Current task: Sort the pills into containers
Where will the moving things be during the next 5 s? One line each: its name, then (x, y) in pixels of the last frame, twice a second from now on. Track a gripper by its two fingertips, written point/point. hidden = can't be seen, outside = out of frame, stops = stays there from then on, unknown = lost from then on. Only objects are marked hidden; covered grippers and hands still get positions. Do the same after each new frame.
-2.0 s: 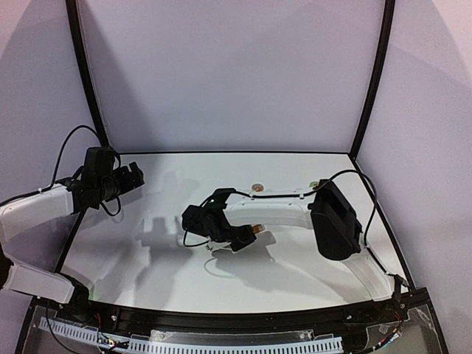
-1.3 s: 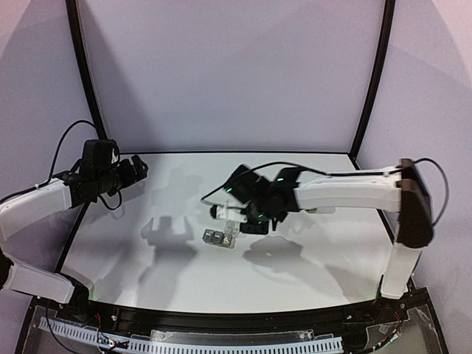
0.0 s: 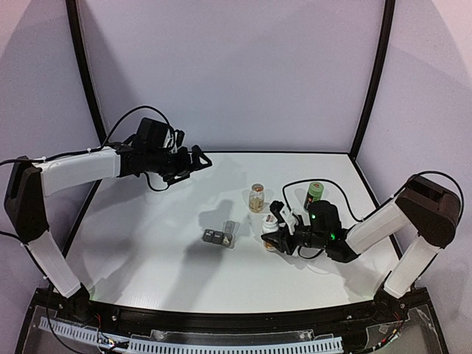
left gripper: (209, 166)/(212, 163) (218, 174)/(220, 171) (246, 192)/(248, 189) (264, 215)/(267, 212) (268, 225)/(271, 222) (266, 228)/(271, 225) (263, 229)/(267, 225) (261, 229)/(265, 225) (260, 224)/(266, 220) (260, 204)/(263, 201) (226, 231)/(232, 226)
right gripper: (262, 237)/(274, 229) (263, 243)/(278, 235) (276, 221)/(276, 217) (279, 227)/(277, 224) (278, 229)/(276, 225) (275, 229)/(273, 226) (273, 229)/(271, 225) (273, 230)/(269, 226) (273, 224)/(269, 219) (269, 201)/(267, 197) (241, 201)/(239, 197)

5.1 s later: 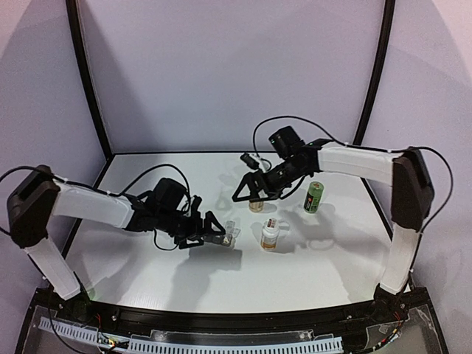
left gripper: (218, 237)/(225, 232) (213, 238)/(232, 227) (212, 231)/(228, 222) (208, 223)/(219, 220) (209, 225)/(219, 222) (210, 229)/(219, 226) (211, 231)/(220, 228) stops
right gripper: (235, 201)/(232, 198) (236, 207)/(226, 203) (253, 211)/(236, 209) (264, 217)/(248, 217) (258, 219)/(247, 219) (251, 223)/(247, 222) (246, 229)/(242, 227) (237, 231)/(235, 229) (231, 233)/(228, 231) (227, 236)/(225, 234) (227, 235)/(225, 234)

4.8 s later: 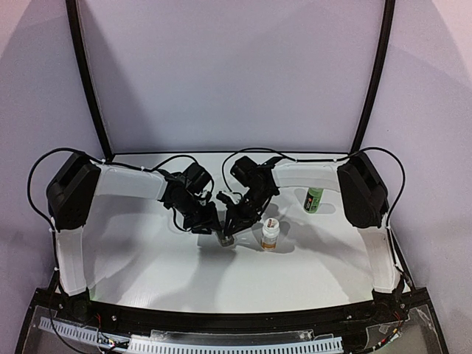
left gripper: (213, 232)/(222, 229) (214, 233)/(222, 230) (214, 233)/(222, 230) (214, 234)/(222, 231) (214, 235)/(223, 231) (214, 235)/(222, 231) (214, 235)/(222, 232) (210, 240)/(219, 236) (206, 240)/(217, 237) (204, 211)/(213, 209) (165, 169)/(169, 161)
right gripper: (226, 236)/(224, 234) (229, 235)/(225, 234) (230, 236)/(225, 235) (228, 240)/(224, 239) (227, 242)/(224, 240) (227, 242)/(223, 240) (226, 243)/(223, 240) (225, 244)/(220, 241) (227, 240)/(222, 237) (244, 229)/(235, 228) (263, 189)/(248, 183)

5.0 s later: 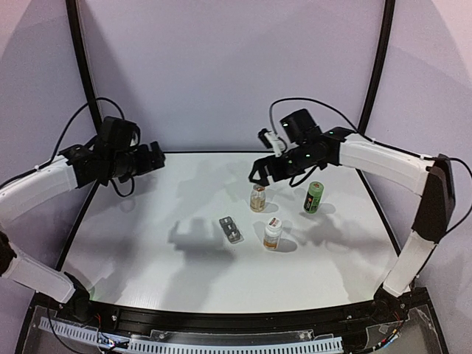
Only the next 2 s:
left gripper: (162, 167)/(164, 158) (137, 178)/(142, 174) (126, 190)/(131, 186) (111, 206)/(117, 200) (94, 221)/(101, 215)
right gripper: (264, 186)/(249, 179) (255, 195)/(242, 190) (246, 218)/(233, 207) (275, 224)/(264, 212) (351, 204)/(346, 199)

